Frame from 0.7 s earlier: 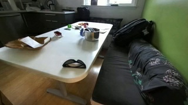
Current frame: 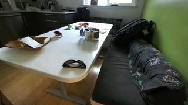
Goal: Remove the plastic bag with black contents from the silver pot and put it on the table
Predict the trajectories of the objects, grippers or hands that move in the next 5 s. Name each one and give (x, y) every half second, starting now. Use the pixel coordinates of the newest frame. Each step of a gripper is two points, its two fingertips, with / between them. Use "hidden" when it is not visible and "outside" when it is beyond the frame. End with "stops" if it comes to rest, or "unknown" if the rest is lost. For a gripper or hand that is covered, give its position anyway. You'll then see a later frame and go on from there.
black robot gripper: outside outside outside outside outside outside (70, 4)/(82, 0) (72, 5)/(85, 1) (75, 7)/(88, 3) (78, 11)/(90, 8) (83, 17)/(94, 15)

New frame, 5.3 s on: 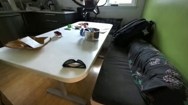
clear plastic bag with black contents: (91, 31) (91, 31) (91, 31) (92, 31) (92, 28) (87, 27) (82, 27) (76, 27) (74, 34) (72, 40) (70, 46)
black robot gripper: (85, 20)/(96, 20) (86, 22)/(96, 20) (83, 27)/(93, 25) (87, 27)/(91, 27) (88, 22)/(90, 21) (83, 18)/(85, 17) (78, 14)/(80, 14) (72, 11)/(75, 10) (69, 16)/(75, 15) (66, 21)/(75, 21) (63, 25)/(75, 25)

